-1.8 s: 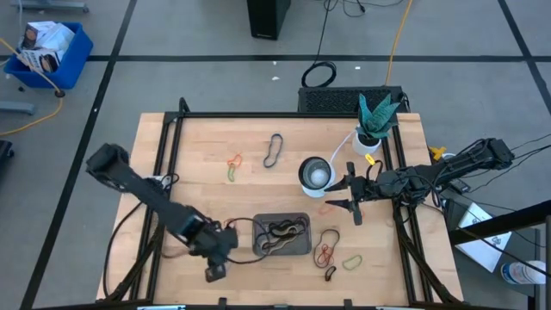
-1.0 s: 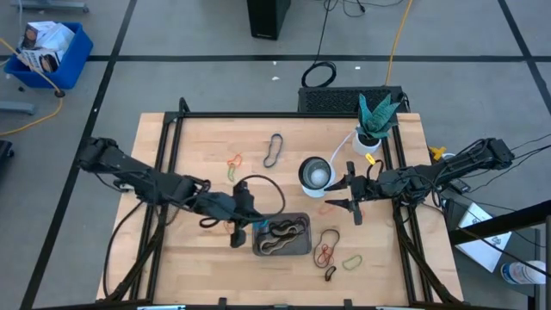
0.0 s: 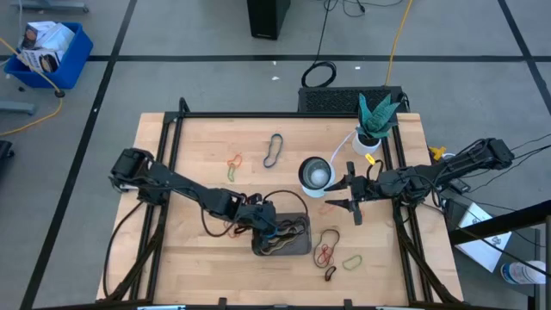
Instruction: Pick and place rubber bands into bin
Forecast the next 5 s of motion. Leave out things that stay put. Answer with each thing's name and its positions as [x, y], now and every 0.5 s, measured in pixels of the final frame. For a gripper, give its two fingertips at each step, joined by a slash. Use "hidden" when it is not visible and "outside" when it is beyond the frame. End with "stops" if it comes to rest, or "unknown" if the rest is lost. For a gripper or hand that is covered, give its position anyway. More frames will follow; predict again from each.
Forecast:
robot's left gripper: [272, 227]/[272, 227] [274, 224]/[274, 227] [273, 223]/[274, 234] [241, 207]/[241, 218] [230, 205]/[228, 217] [230, 213]/[227, 221] [237, 223]/[234, 230] [237, 228]/[233, 234] [235, 227]/[231, 234] [236, 228]/[233, 235] [235, 233]/[235, 233]

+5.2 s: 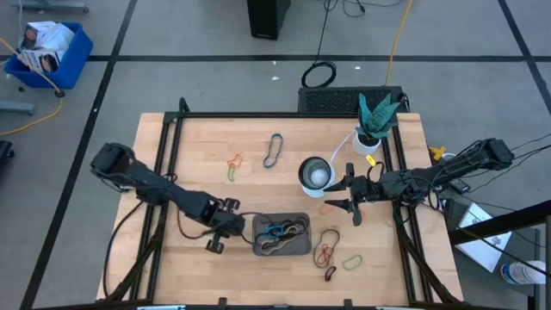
red rubber band: hidden hidden [267, 229] [270, 234] [274, 238] stops
robot's left gripper: [233, 232]/[233, 232] [245, 220]/[245, 220] [269, 224]/[269, 224] [275, 232]/[275, 232] [276, 231]/[275, 233] [279, 234]/[279, 236] [269, 213]/[268, 216] [244, 191]/[244, 194] stops
robot's right gripper: [324, 201]/[323, 191] [324, 200]/[323, 190] [324, 201]/[323, 191] [324, 201]/[323, 191] [324, 201]/[323, 191] [324, 201]/[323, 191] [329, 202]/[327, 192] [336, 217]/[335, 207] [334, 233]/[335, 224] stops

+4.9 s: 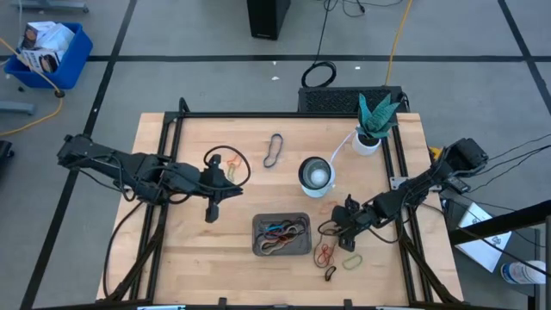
large black rubber band: [325, 248] [325, 248] [325, 248] [326, 246] [328, 237] [323, 227] [303, 233] [285, 240] [279, 245] stops
red rubber band: [325, 254] [325, 254] [325, 254] [326, 252] [326, 247] [328, 240] stops
robot's right gripper: [335, 234]/[337, 226] [334, 235]/[335, 227] [336, 232]/[336, 228] [332, 230]/[332, 230] [330, 226]/[330, 226] [325, 206]/[325, 206] [296, 207]/[296, 207] [283, 222]/[283, 222] [282, 227]/[282, 227] [283, 233]/[283, 231] [283, 235]/[282, 228]

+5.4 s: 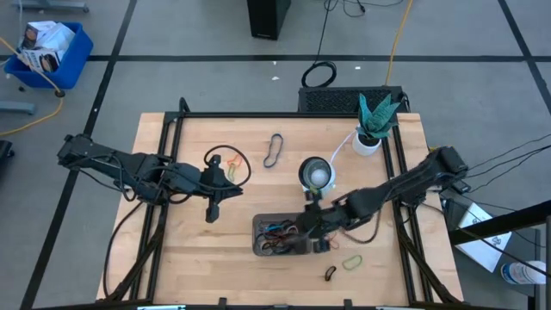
red rubber band: [329, 241] [329, 241] [329, 241] [329, 241] [329, 241] [329, 241] [329, 241] [329, 241] [328, 242] [326, 235] [318, 209]
robot's right gripper: [302, 228]/[301, 219] [325, 231]/[324, 222] [330, 247]/[328, 239] [333, 244]/[331, 236] [333, 244]/[331, 236] [333, 244]/[331, 236] [333, 244]/[330, 237] [333, 241]/[330, 234] [331, 237]/[331, 236] [329, 237]/[329, 237] [324, 204]/[324, 204]

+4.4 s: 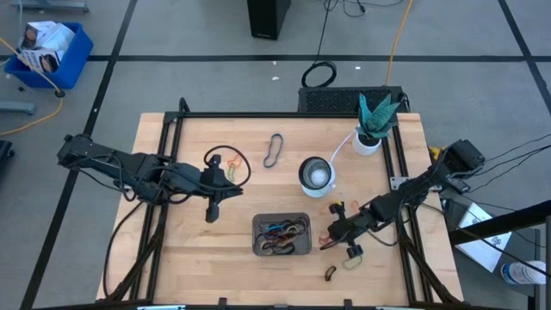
red rubber band: [327, 240] [319, 214] [304, 203] [283, 229] [278, 232] [277, 232] [277, 232] [277, 232] [278, 232] [284, 232] [285, 232]
robot's right gripper: [330, 237]/[330, 237] [324, 212]/[324, 212] [308, 200]/[308, 200] [289, 225]/[289, 225] [290, 234]/[290, 234] [290, 234]/[290, 233] [290, 238]/[288, 230] [283, 241]/[280, 232] [281, 240]/[278, 231] [299, 228]/[297, 218] [344, 209]/[348, 201]

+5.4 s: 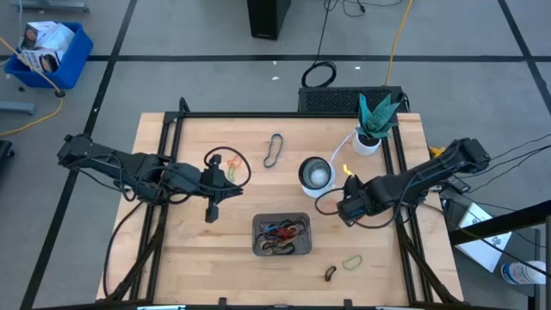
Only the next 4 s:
orange rubber band: hidden hidden hidden hidden hidden [318, 213] [296, 219] [282, 229] [279, 236]
robot's right gripper: [357, 207]/[364, 201] [349, 216]/[355, 211] [351, 216]/[357, 211] [355, 213]/[355, 213] [342, 221]/[342, 221] [318, 215]/[318, 215] [301, 214]/[301, 214] [291, 229]/[291, 229] [292, 230]/[292, 230]

